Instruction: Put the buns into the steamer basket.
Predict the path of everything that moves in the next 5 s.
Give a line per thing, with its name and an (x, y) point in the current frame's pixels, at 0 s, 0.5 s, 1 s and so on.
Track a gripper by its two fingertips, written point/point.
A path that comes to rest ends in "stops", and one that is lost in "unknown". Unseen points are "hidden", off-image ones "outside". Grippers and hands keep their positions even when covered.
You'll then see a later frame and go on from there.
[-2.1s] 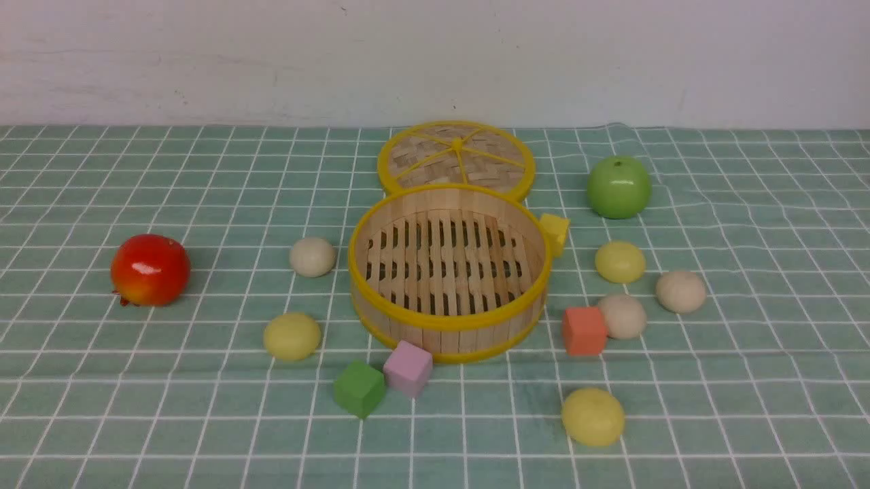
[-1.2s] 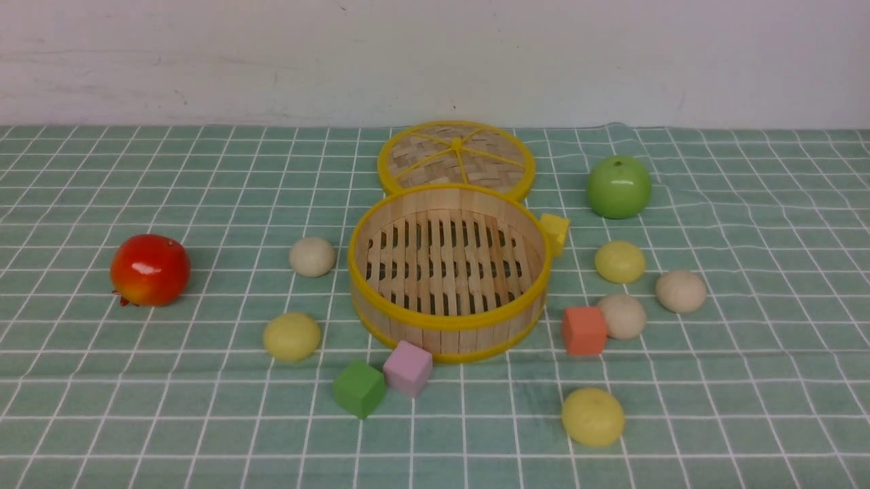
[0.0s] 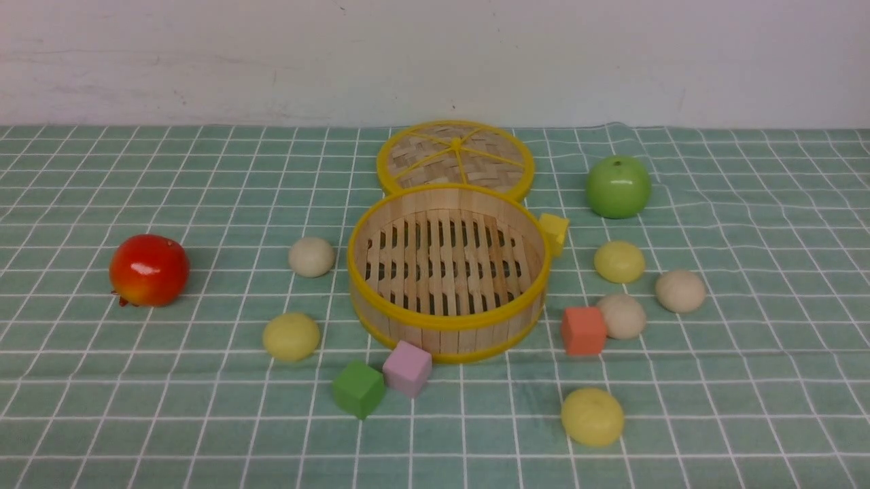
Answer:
robot's left gripper: outside outside (93, 359)/(121, 341) (181, 304)/(210, 296) (232, 322)/(261, 320) (233, 325)/(262, 323) (234, 320)/(263, 318) (260, 270)/(287, 269) (274, 295)/(301, 295) (275, 310)/(301, 311) (283, 321)/(307, 321)

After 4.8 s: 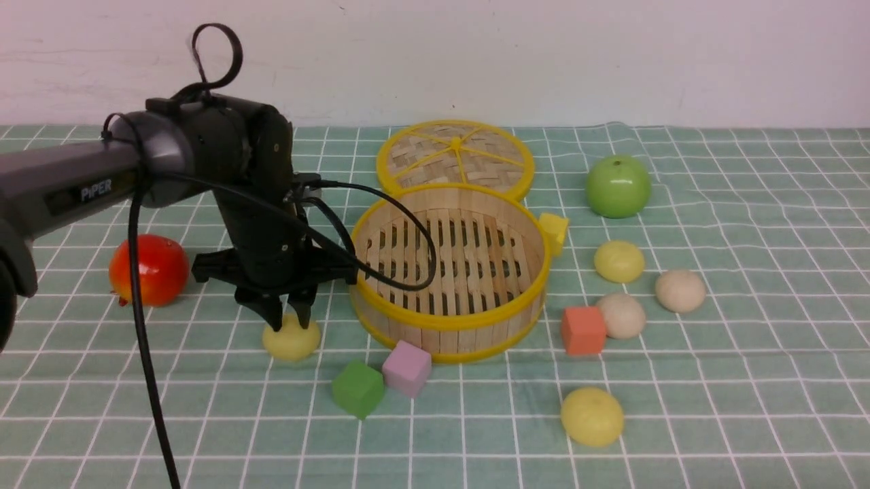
yellow bun: (292, 337) (292, 338) (303, 310) (346, 302) (389, 294) (415, 289) stops
white bun: hidden hidden (311, 257) (311, 257) (311, 257) (311, 257) (311, 257) (311, 257) (311, 257) (327, 250) (399, 228)
robot's left gripper: (282, 319)/(307, 320) (291, 326)/(299, 326) (300, 297)/(300, 297) (414, 233)/(414, 233) (417, 275)/(421, 275) (400, 265)/(441, 265) (286, 188)/(326, 183) (293, 223)/(320, 220) (296, 243)/(318, 240) (309, 228)/(309, 228) (398, 221)/(398, 221)

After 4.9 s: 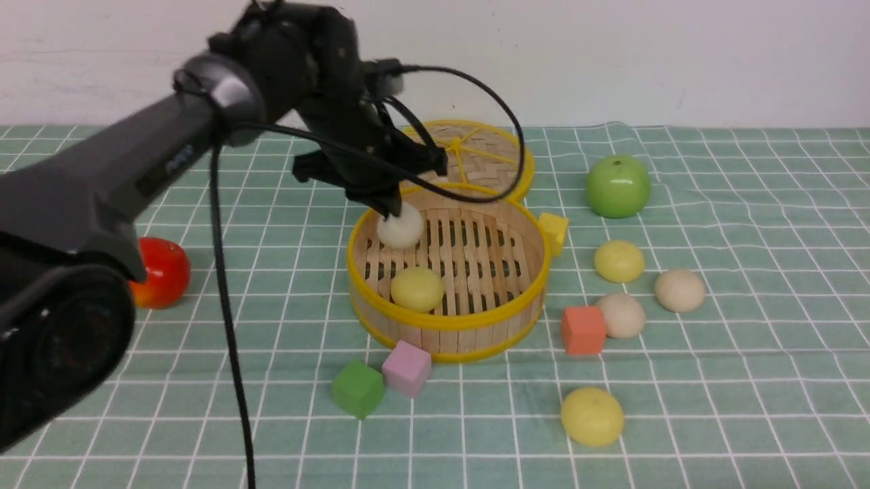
white bun: (400, 225) (399, 236) (398, 246) (397, 254) stops
robot's left gripper: (395, 209)/(395, 209) (372, 241)/(384, 241) (301, 141)/(354, 142) (67, 7)/(68, 7) outside outside outside outside outside stops

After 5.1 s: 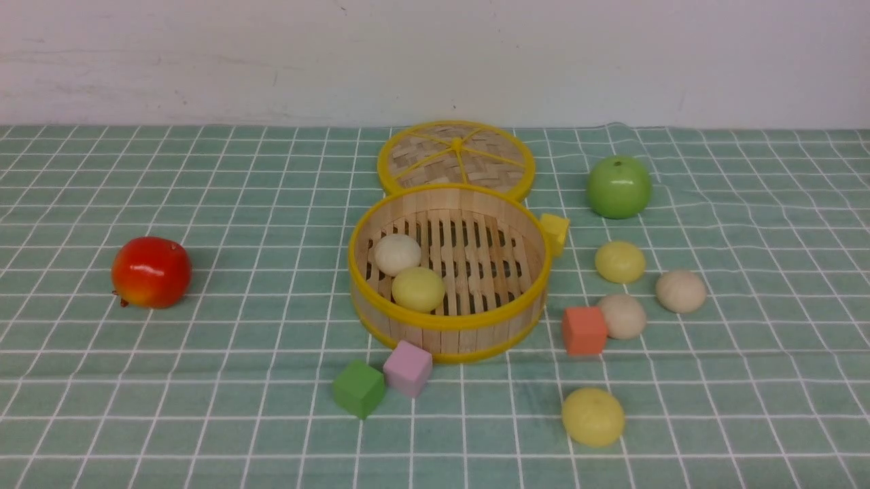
yellow bun: (593, 417) (593, 417) (593, 417) (593, 417) (593, 417) (593, 417) (593, 417) (562, 374) (523, 320) (485, 266) (474, 285)
robot's right gripper: outside outside outside outside (756, 345)/(785, 348) (590, 390)/(615, 386) (573, 410)/(598, 405) (591, 406)/(594, 405) (586, 370)/(587, 369) (500, 239)/(501, 239) (474, 285)/(475, 285)

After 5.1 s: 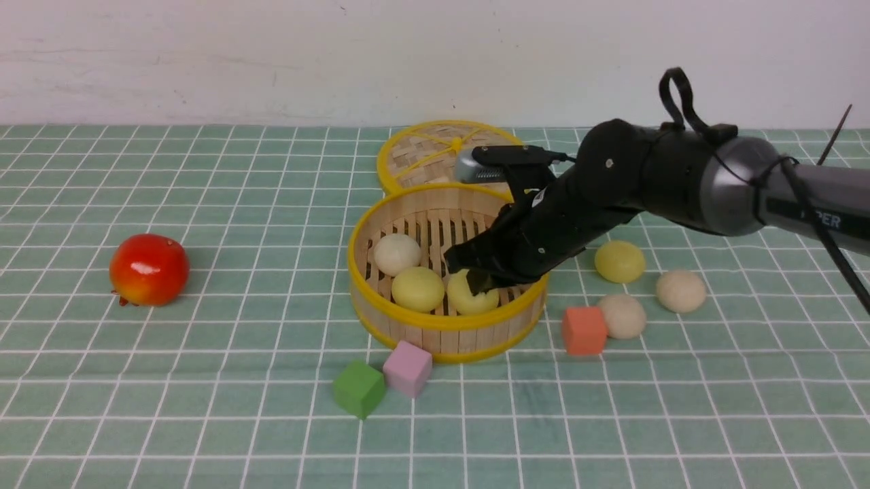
white bun: (680, 291) (680, 291) (680, 291) (680, 291) (669, 279) (614, 223) (577, 226) (544, 243) (511, 260) (504, 264) (504, 264)
robot's right gripper: (471, 284)/(476, 284) (501, 227)/(545, 214) (675, 215)/(714, 212) (668, 269)/(697, 268) (671, 279)/(682, 279) (650, 209)/(653, 209) (518, 239)/(521, 239) (511, 251)/(517, 250) (499, 244)/(537, 239) (614, 223)/(656, 223) (615, 289)/(648, 287)

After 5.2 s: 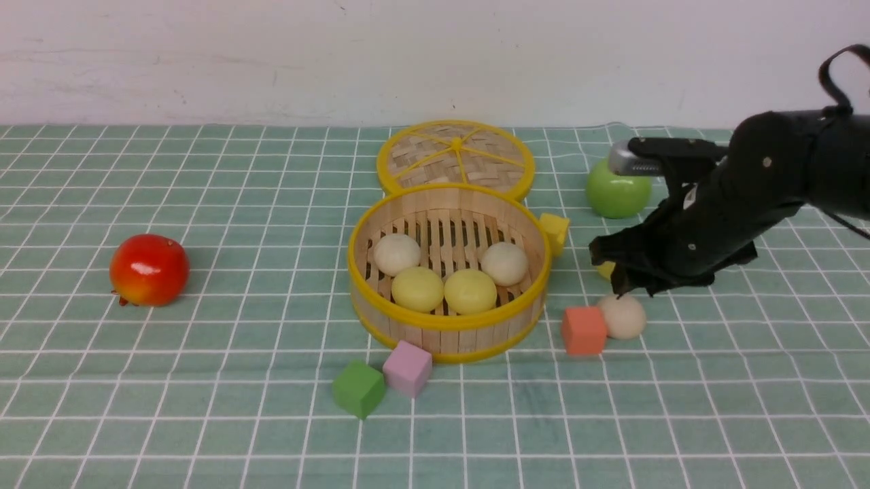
white bun: (620, 316) (621, 316) (619, 312) (572, 290) (514, 265) (455, 239) (456, 251) stops
robot's right gripper: (613, 285)/(643, 285) (616, 307)/(645, 309) (623, 307)/(627, 307) (605, 196)/(608, 197) (483, 200)/(485, 200) (457, 232)/(464, 233) (495, 211)/(530, 206) (611, 223)/(644, 221) (613, 240)/(634, 241) (613, 248)/(630, 249) (617, 241)/(618, 241)

